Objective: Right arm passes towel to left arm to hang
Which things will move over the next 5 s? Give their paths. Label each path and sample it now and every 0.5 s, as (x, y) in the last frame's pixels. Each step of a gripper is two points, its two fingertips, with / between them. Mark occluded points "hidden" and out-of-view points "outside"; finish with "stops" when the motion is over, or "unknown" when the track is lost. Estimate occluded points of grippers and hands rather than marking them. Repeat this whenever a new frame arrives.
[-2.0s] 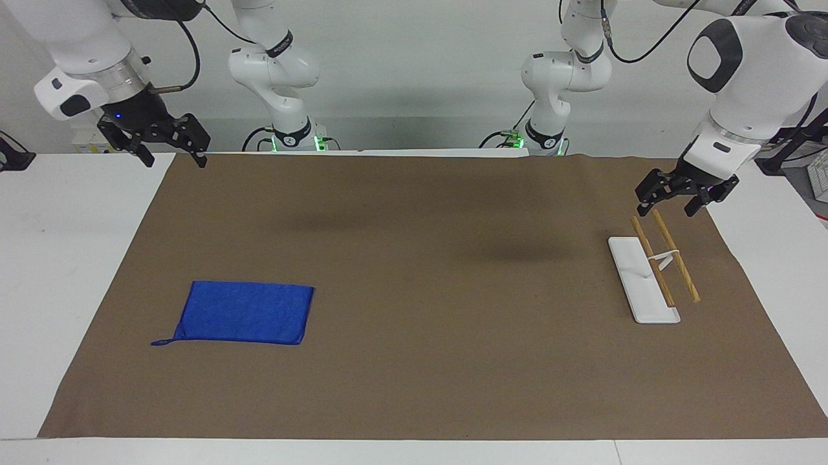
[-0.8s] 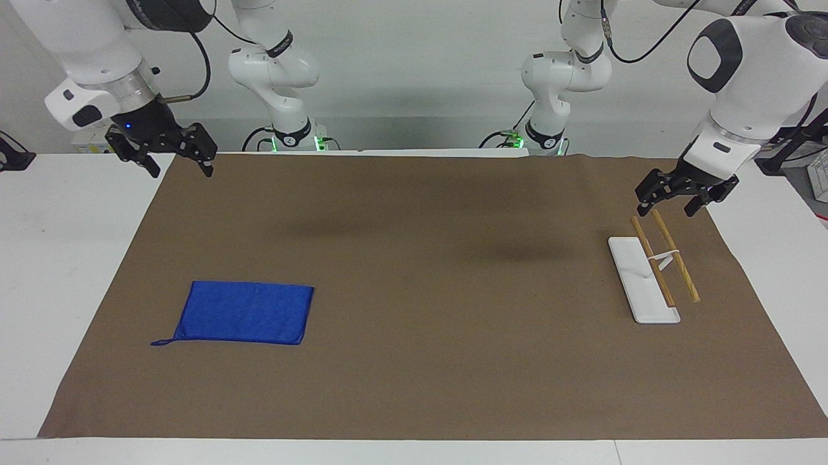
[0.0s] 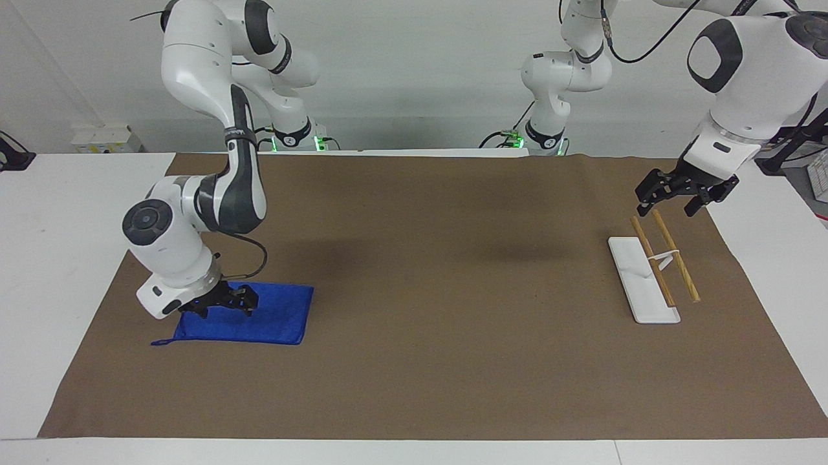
blue towel: (245, 313) (245, 313) (244, 313) (243, 314) (250, 311) (289, 293) (366, 261) (434, 255) (477, 255) (491, 247) (509, 234)
robot's left gripper: (645, 213)/(688, 212) (644, 213)/(688, 212) (644, 213)/(688, 212) (644, 213)/(688, 212) (644, 213)/(688, 212) (645, 219)/(687, 216) (628, 222)/(667, 213) (601, 229)/(619, 205) (565, 237)/(561, 205) (572, 267)/(561, 237) (544, 269)/(537, 239)
robot's right gripper: (207, 314)/(249, 312) (215, 319)/(253, 318) (222, 316)/(256, 315) (232, 314)/(250, 314) (247, 308)/(248, 308) (281, 286)/(282, 286) (355, 257)/(356, 257) (427, 251)/(427, 252) (462, 248)/(462, 249) (481, 238)/(481, 239) (499, 225)/(500, 226)

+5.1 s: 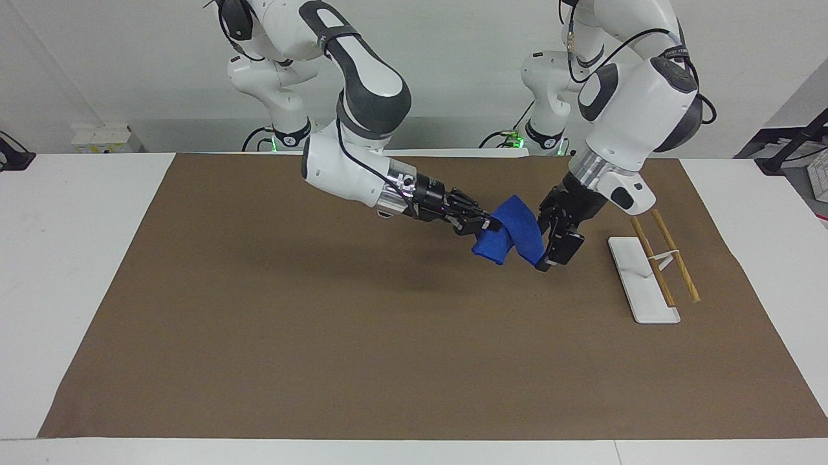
blue towel: (511, 232) (507, 232) (507, 234) (507, 234) (508, 255) (525, 268) (572, 279) (621, 278) (634, 273) (657, 274) (675, 275)
robot's left gripper: (539, 269)/(534, 238) (527, 269)/(524, 241) (521, 261)/(520, 252) (522, 256)/(522, 256) (533, 259)/(533, 259) (548, 264)/(548, 263) (585, 267)/(586, 267) (645, 269)/(645, 268) (662, 265)/(662, 264) (689, 262)/(689, 261) (716, 260)/(716, 260)
robot's right gripper: (499, 225)/(499, 226) (497, 225)/(497, 226) (497, 225)/(497, 226) (496, 224)/(497, 227) (486, 219)/(495, 236) (423, 253)/(454, 258) (284, 279)/(325, 284) (193, 216)/(240, 225) (142, 157)/(191, 167) (134, 150)/(186, 156) (145, 155)/(195, 159)

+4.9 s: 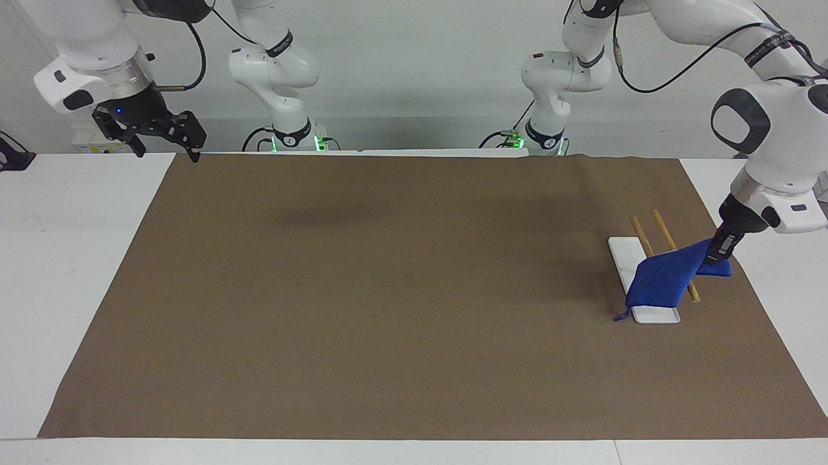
blue towel: (673, 275) (687, 274) (696, 273) (686, 278) (679, 281) (678, 280) (675, 276) (674, 275) (669, 277) (662, 282) (662, 282)
robot's left gripper: (711, 261)/(711, 260) (729, 258)/(730, 258) (744, 261)/(744, 260) (733, 267)/(734, 266) (729, 270)/(729, 270) (726, 263)/(726, 262) (720, 252)/(721, 251) (713, 247)/(715, 246) (708, 248)/(718, 243) (704, 248)/(733, 235) (682, 239)/(718, 230)

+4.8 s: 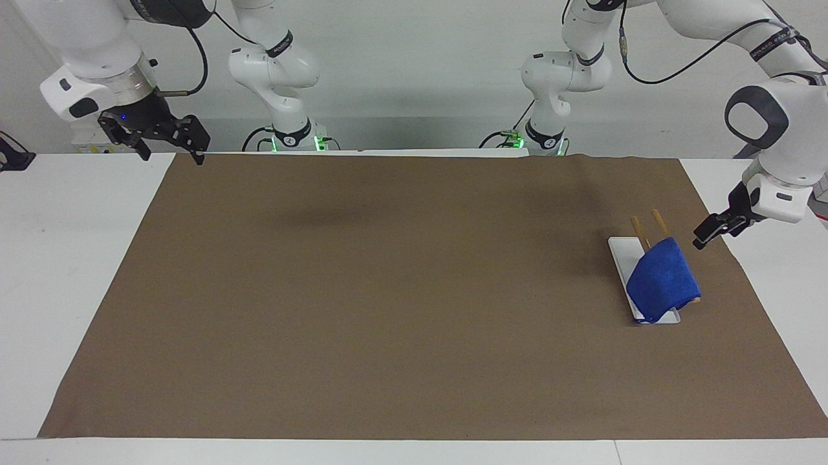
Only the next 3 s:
robot's left gripper: (701, 245)/(733, 233) (656, 231)/(695, 224) (646, 222)/(686, 215) (638, 220)/(679, 216) stops

